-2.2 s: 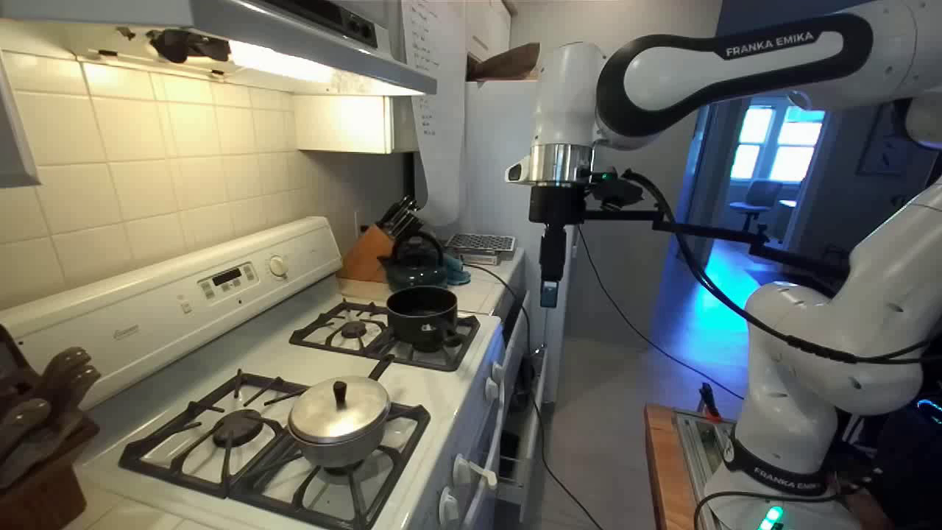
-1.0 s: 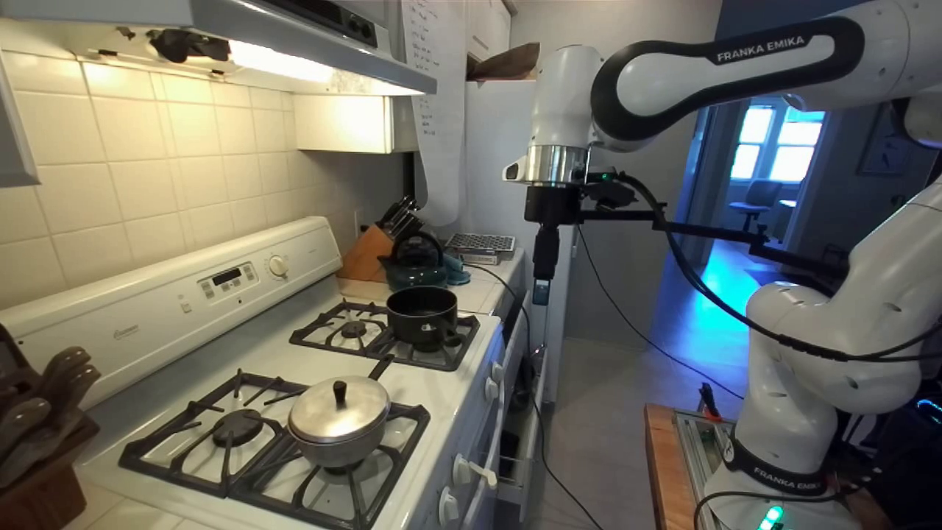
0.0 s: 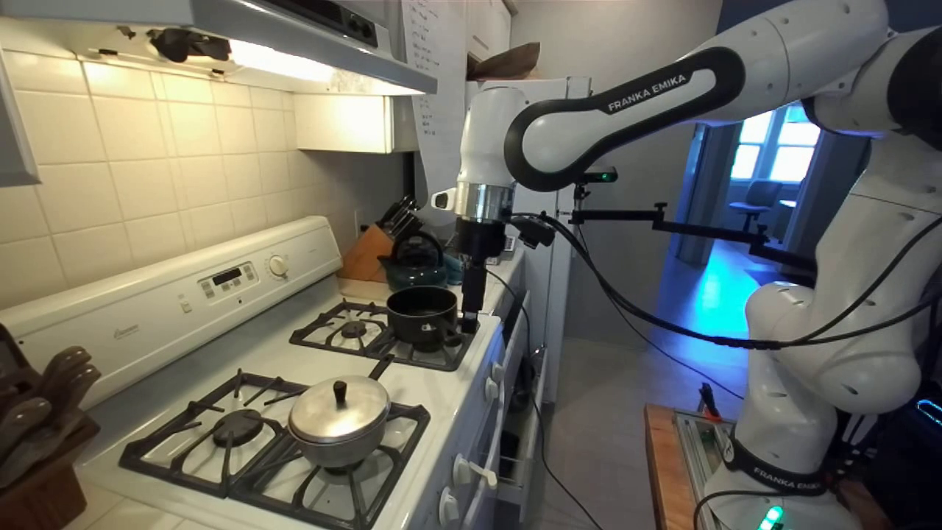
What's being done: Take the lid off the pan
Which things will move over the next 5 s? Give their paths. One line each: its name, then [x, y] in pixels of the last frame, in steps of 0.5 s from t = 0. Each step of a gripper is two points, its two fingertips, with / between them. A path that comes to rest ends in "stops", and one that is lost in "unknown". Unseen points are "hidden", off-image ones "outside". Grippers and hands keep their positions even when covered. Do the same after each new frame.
silver pan lid with black knob: [339, 408] [339, 408] [339, 408] [339, 408] [339, 408] [339, 408] [339, 408] [339, 408] [339, 408] [334, 406] [321, 400]
gripper: [467, 313]/[467, 331] [437, 321]/[438, 343] [429, 322]/[430, 345] [430, 319]/[422, 343] [404, 342]/[395, 368] [374, 355]/[361, 382] [354, 364]/[339, 393] [342, 374]/[330, 399] [335, 386]/[330, 394] [334, 385]/[330, 394] [318, 373]/[313, 382]

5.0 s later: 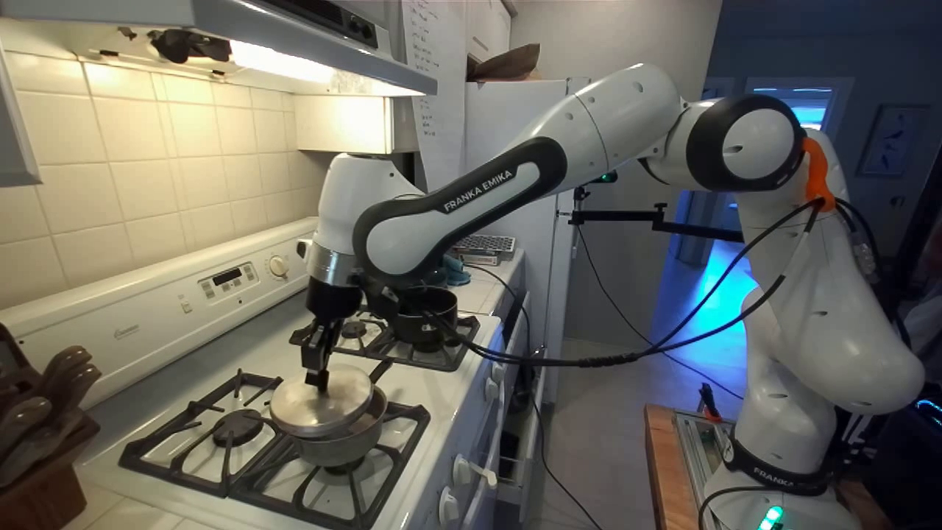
silver pan lid with black knob: [321, 400] [298, 411] [274, 434] [263, 472] [252, 509] [242, 522] [237, 527] [235, 529] hidden hidden hidden
gripper: [318, 373]/[313, 382] [296, 372]/[291, 381] [271, 403]/[266, 414] [254, 448]/[249, 462] [239, 496]/[234, 512] [222, 528]/outside outside outside outside [190, 510]/outside [244, 437]/[216, 496]

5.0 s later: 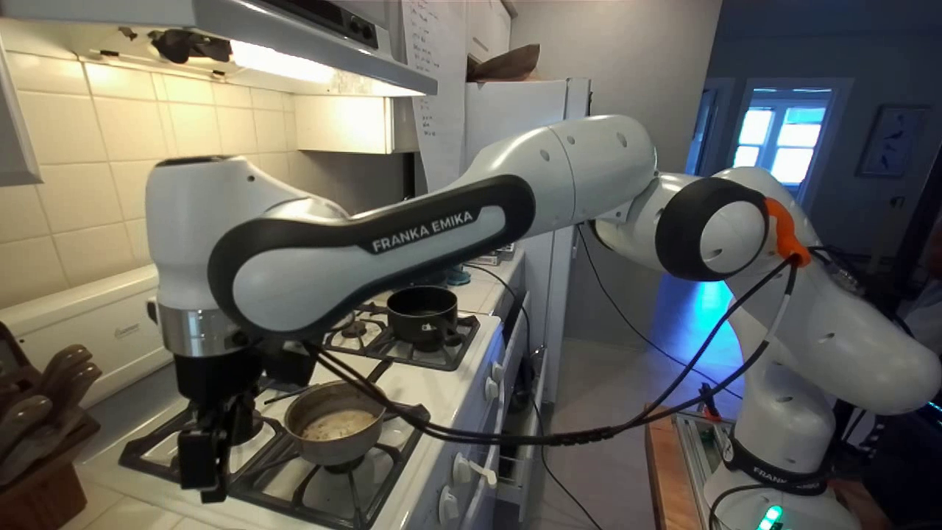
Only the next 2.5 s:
gripper: [244, 437]/[216, 496] [290, 377]/[256, 424] [323, 353]/[284, 390] [350, 343]/[314, 375] [358, 344]/[323, 374] [362, 344]/[327, 374]

